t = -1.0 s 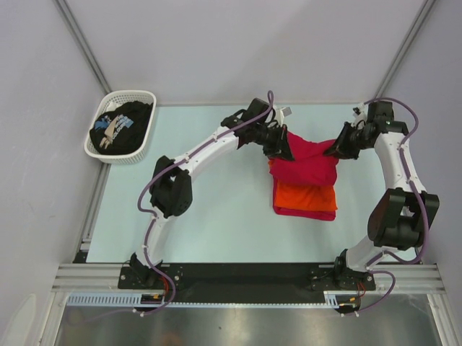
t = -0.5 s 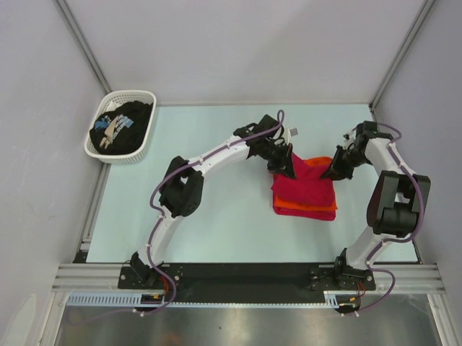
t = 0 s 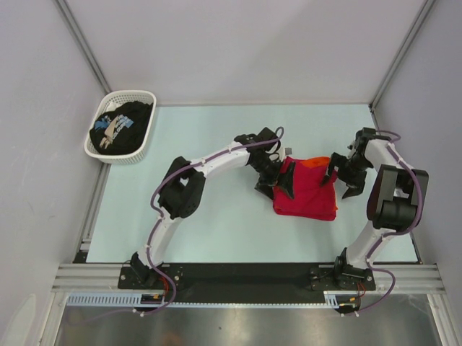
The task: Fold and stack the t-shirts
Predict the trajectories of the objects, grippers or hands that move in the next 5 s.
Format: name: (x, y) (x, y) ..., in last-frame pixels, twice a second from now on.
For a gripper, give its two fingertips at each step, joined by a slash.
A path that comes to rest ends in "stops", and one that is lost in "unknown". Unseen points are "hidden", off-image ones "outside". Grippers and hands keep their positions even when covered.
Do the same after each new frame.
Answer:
crimson t-shirt: (305, 187) (305, 187) (305, 187) (304, 187) (303, 186) (305, 184) (305, 184) (302, 183) (299, 182) (304, 170) (316, 142)
orange t-shirt: (305, 185) (305, 185) (305, 185) (305, 185) (305, 183) (305, 181) (305, 181) (305, 181) (303, 181) (308, 169) (319, 140)
crimson t-shirt: (305, 192) (305, 192) (305, 192) (305, 192) (305, 190) (306, 187) (306, 187) (305, 187) (304, 186) (308, 173) (320, 144)
robot's left gripper: (275, 198)/(293, 198) (279, 162)/(279, 162) (288, 183)/(288, 183) (284, 182)/(284, 182) (273, 181)/(273, 181) (256, 169)/(274, 168) (250, 176)/(267, 175) (254, 181)/(271, 177) (271, 178)/(287, 172) (268, 180)/(284, 174) (259, 165)/(276, 162)
robot's right gripper: (323, 185)/(343, 196) (334, 158)/(334, 158) (307, 175)/(307, 175) (306, 183)/(306, 183) (307, 178)/(307, 178) (344, 141)/(367, 152) (329, 190)/(347, 204) (318, 191)/(335, 204) (320, 193)/(320, 194) (321, 185)/(324, 187) (333, 146)/(337, 147)

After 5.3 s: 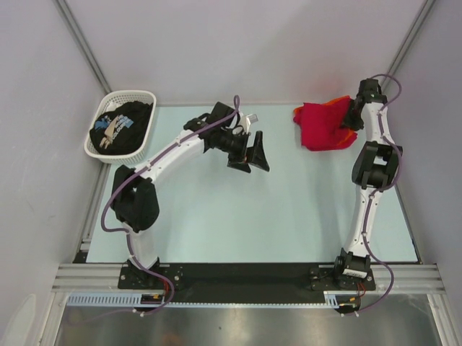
crimson t-shirt: (323, 125) (350, 122) stops
orange t-shirt: (326, 123) (352, 124) stops
crimson t-shirt: (327, 127) (352, 126) stops
robot's left gripper: (251, 171)/(269, 169) (244, 180)/(262, 178) (241, 181)/(261, 179) (244, 176)/(263, 176) (232, 174)/(250, 175) (229, 176)/(247, 177) (225, 179)/(245, 179) (225, 179)/(244, 180) (279, 144)/(287, 144) (283, 142)/(298, 141) (227, 147)/(247, 147)
robot's right gripper: (345, 129)/(348, 130) (369, 133)/(372, 134) (366, 127)/(385, 138) (360, 82)/(377, 88) (342, 141)/(342, 141) (361, 131)/(361, 131) (382, 141)/(382, 141) (383, 132)/(383, 132) (359, 104)/(359, 104) (341, 133)/(341, 133) (329, 150)/(342, 153)

